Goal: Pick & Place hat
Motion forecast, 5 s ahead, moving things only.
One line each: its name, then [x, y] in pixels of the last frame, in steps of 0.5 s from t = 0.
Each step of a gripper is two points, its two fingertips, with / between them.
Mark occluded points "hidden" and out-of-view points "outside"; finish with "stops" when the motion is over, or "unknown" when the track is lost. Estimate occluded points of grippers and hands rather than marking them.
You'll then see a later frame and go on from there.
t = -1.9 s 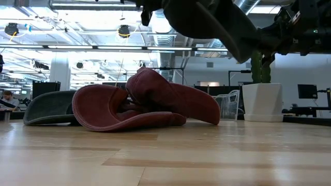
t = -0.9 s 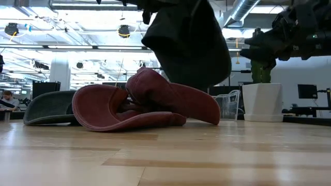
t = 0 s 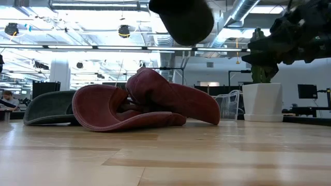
dark gray baseball cap: [183, 11] [183, 10] [184, 8] [183, 5] hidden [173, 1] [171, 1] [168, 1] [166, 1] hidden hidden
robot's right gripper: [248, 47]/[242, 58] [248, 51]/[244, 55] [248, 22]/[240, 34] outside/[211, 14] outside outside outside outside outside outside outside

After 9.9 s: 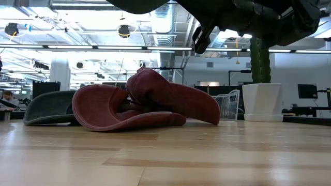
dark gray baseball cap: [138, 2] [137, 3] [135, 4] [134, 4] [134, 4] [131, 4] [130, 5] [118, 2] [105, 32] [93, 70] [83, 101]
robot's right gripper: outside outside [174, 6]/[174, 6] [176, 2]/[176, 2] [175, 2]/[175, 2] [175, 2]/[175, 2] [175, 2]/[175, 2] outside outside outside outside

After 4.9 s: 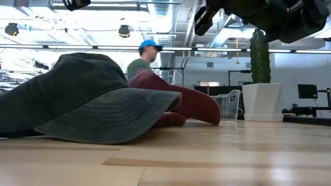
dark gray baseball cap: [83, 101] [83, 101] [83, 101] [83, 101] [83, 101] [84, 101] [85, 102] [88, 95] [100, 67] [123, 28] [127, 30]
robot's left gripper: outside [85, 16]/outside [69, 63]/[66, 47] [66, 75]/[63, 60] [67, 76]/[63, 58] [73, 72]/[69, 51] [75, 80]/[71, 67] [82, 55]/[82, 55] [104, 27]/[103, 26] outside outside
robot's right gripper: outside outside outside outside outside outside outside outside outside [252, 16]/[252, 16] [244, 45]/[244, 45]

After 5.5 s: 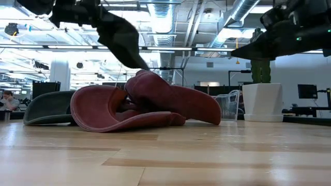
dark gray baseball cap: [121, 40] [121, 47] [120, 54] [115, 66] [112, 74] [111, 72] [111, 70] [110, 75] [108, 72] [107, 74] [109, 83]
robot's left gripper: [124, 20]/[124, 20] [121, 26]/[121, 26] [127, 36]/[127, 36] [124, 48]/[124, 48] [122, 57]/[122, 57] [120, 58]/[120, 58] [119, 52]/[119, 52] [120, 59]/[120, 59] [118, 55]/[118, 54] [117, 55]/[117, 55] [115, 66]/[115, 66]
robot's right gripper: [230, 54]/[230, 54] [226, 50]/[226, 50] [226, 51]/[226, 51] [225, 48]/[225, 48] stops

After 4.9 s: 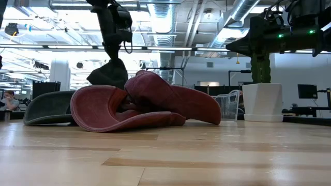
dark gray baseball cap: [109, 82] [111, 88] stops
dark gray baseball cap: [65, 108] [65, 108] [65, 108] [65, 108] [65, 108] [65, 108] [65, 108] [65, 108] [71, 102] [78, 96] [85, 90]
robot's left gripper: [116, 66]/[116, 66] [115, 63]/[115, 63] [112, 63]/[112, 63] [103, 47]/[106, 47] [94, 55]/[96, 55] [69, 83]/[71, 83] [65, 91]/[67, 91] [64, 95]/[66, 95] [66, 96]/[67, 96] [65, 103]/[65, 103] [82, 75]/[82, 75]

